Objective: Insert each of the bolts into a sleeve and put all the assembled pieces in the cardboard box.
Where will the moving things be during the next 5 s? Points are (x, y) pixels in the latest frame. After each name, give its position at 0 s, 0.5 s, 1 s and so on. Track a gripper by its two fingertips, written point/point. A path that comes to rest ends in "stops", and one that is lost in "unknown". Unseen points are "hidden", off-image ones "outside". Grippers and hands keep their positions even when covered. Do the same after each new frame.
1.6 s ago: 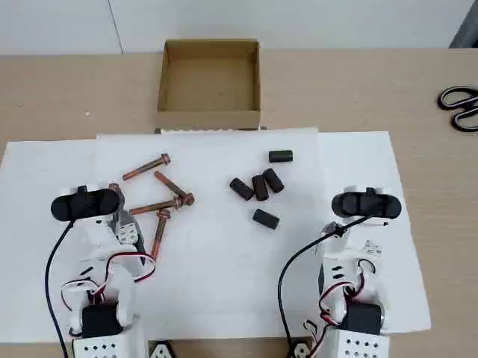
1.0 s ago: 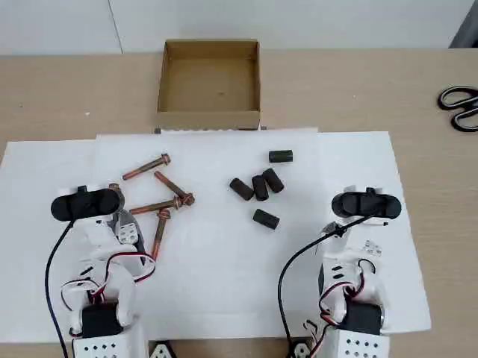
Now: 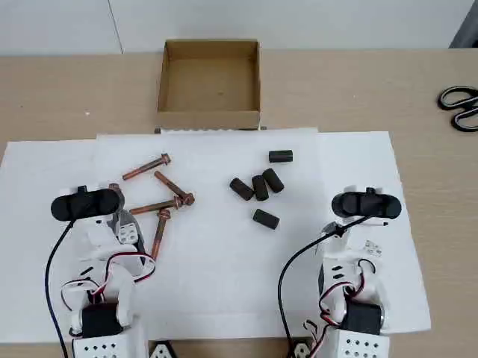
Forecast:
left gripper: (114, 203)/(119, 203) (126, 202)/(133, 202) (139, 200)/(146, 202) (136, 198)/(143, 199) (130, 175)/(136, 177) (129, 171)/(136, 172) (130, 171)/(139, 172) (127, 175)/(146, 178) (121, 187)/(148, 192) (112, 201)/(142, 207) (104, 207)/(134, 211)
right gripper: (338, 215)/(344, 213) (338, 215)/(344, 213) (338, 215)/(344, 213) (338, 215)/(344, 213) (338, 215)/(344, 213) (338, 215)/(344, 213) (340, 211)/(347, 210) (346, 201)/(353, 200) (329, 198)/(340, 193) (283, 205)/(299, 192) (269, 219)/(286, 199)

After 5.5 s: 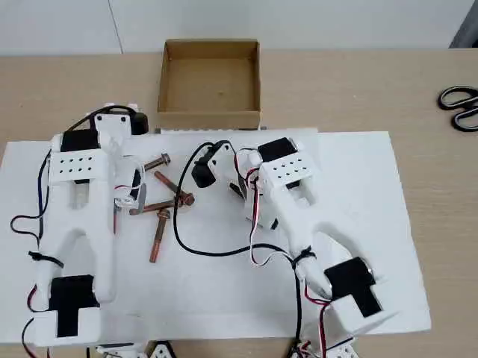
copper-colored flange bolt: (114, 210) (114, 210) hidden hidden hidden (114, 210) (114, 210) (114, 210) (121, 194) (128, 175) hidden
black cylindrical sleeve: (266, 219) (266, 219) (274, 209) (296, 206) (327, 211) (358, 216) (358, 216) (358, 216) hidden hidden hidden
left gripper: (104, 207)/(134, 211) (104, 207)/(134, 211) (109, 203)/(139, 208) (107, 200)/(136, 203) (99, 199)/(126, 198) (90, 198)/(116, 192) (98, 200)/(118, 196) (105, 202)/(121, 200) (117, 185)/(128, 185) (124, 165)/(135, 166) (154, 164)/(166, 165)
right gripper: (261, 226)/(277, 207) (262, 225)/(270, 212) (269, 214)/(277, 202) (291, 210)/(300, 198) (320, 212)/(331, 202) (350, 215)/(362, 206) (350, 215)/(362, 206) (350, 215)/(362, 206) (338, 210)/(352, 201) (327, 214)/(341, 205) (296, 212)/(310, 202)

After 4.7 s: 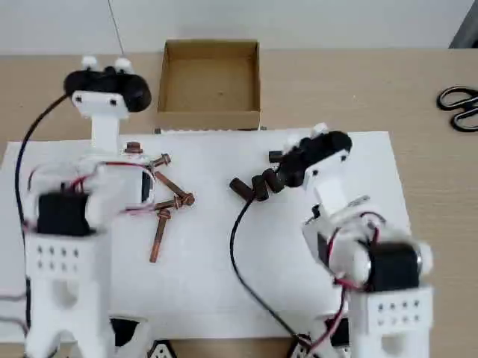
copper-colored flange bolt: (131, 169) hidden (187, 191) (191, 187) (190, 181) (200, 192) (206, 201) (209, 205) (213, 216) (220, 232) (227, 233)
black cylindrical sleeve: hidden hidden (243, 216) (227, 221) (228, 225) (228, 225) (228, 225) (226, 226) hidden hidden hidden
left gripper: (125, 157)/(137, 158) (173, 169)/(184, 170) (180, 181)/(193, 183) (180, 182)/(193, 175) (178, 175)/(190, 168) (187, 185)/(201, 178) (194, 193)/(207, 186) (197, 196)/(210, 190) (202, 204)/(215, 201) (207, 217)/(222, 219) (193, 210)/(205, 212)
right gripper: (323, 218)/(338, 210) (279, 208)/(292, 198) (236, 222)/(249, 210) (219, 227)/(234, 213) (220, 230)/(235, 216) (220, 230)/(235, 216) (220, 230)/(235, 216) (219, 232)/(233, 218) stops

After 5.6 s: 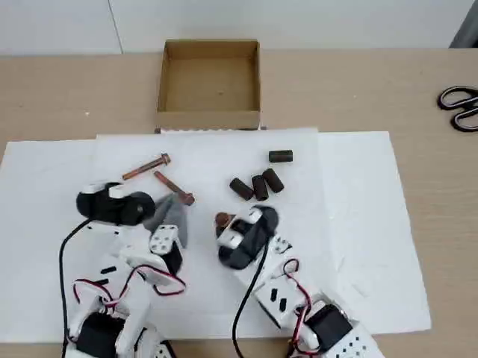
copper-colored flange bolt: (235, 230) (250, 191) (265, 151) (272, 111) hidden hidden hidden hidden hidden hidden (242, 73)
left gripper: (170, 194)/(178, 195) (159, 198)/(166, 199) (148, 202)/(155, 203) (139, 205)/(146, 206) stops
right gripper: (223, 231)/(237, 219) (240, 196)/(255, 185) (258, 161)/(273, 152) (267, 125)/(282, 117) (241, 96)/(254, 86) (232, 87)/(247, 59) (236, 112)/(253, 86) (243, 144)/(261, 126) (243, 166)/(261, 150) (238, 179)/(255, 163) (234, 193)/(249, 177)

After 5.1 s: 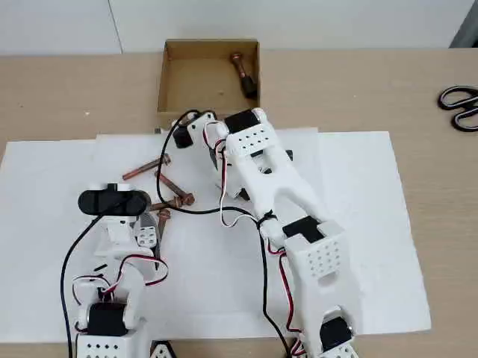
left gripper: (139, 205)/(146, 206) (139, 205)/(146, 206) (132, 204)/(139, 204) (117, 199)/(124, 199) (107, 187)/(115, 187) (102, 160)/(111, 161) (116, 166)/(130, 172) (125, 157)/(142, 175) (134, 145)/(152, 165) (138, 146)/(154, 165) (139, 144)/(155, 163)
right gripper: (233, 195)/(248, 180) (235, 195)/(246, 181) (253, 183)/(264, 171) (295, 166)/(310, 158) (335, 200)/(350, 193) (339, 223)/(354, 218) (344, 240)/(360, 236) (343, 245)/(358, 240) (355, 248)/(370, 245) stops

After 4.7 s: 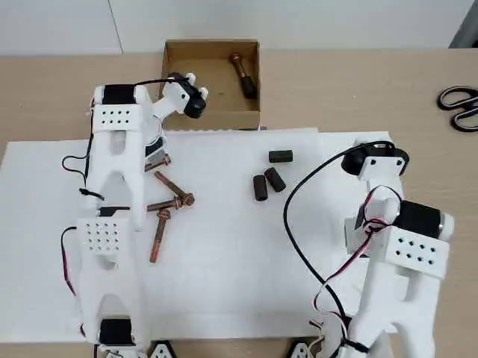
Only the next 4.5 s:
copper-colored flange bolt: (147, 166) (147, 166) (147, 166) hidden (149, 170) hidden hidden hidden hidden (137, 208)
left gripper: (139, 147)/(155, 166) (139, 142)/(155, 161) (142, 155)/(155, 172) (147, 160)/(156, 172) (150, 159)/(156, 168) (151, 132)/(158, 140) (141, 137)/(149, 145) (143, 160)/(152, 167) (148, 186)/(159, 189) (131, 201)/(145, 198)
right gripper: (356, 248)/(372, 245) (357, 247)/(373, 244) (357, 247)/(373, 244) (357, 247)/(373, 244) (357, 246)/(373, 243) (361, 241)/(376, 238) (366, 220)/(383, 218) (347, 220)/(364, 216) (323, 225)/(339, 220) (304, 209)/(320, 201)

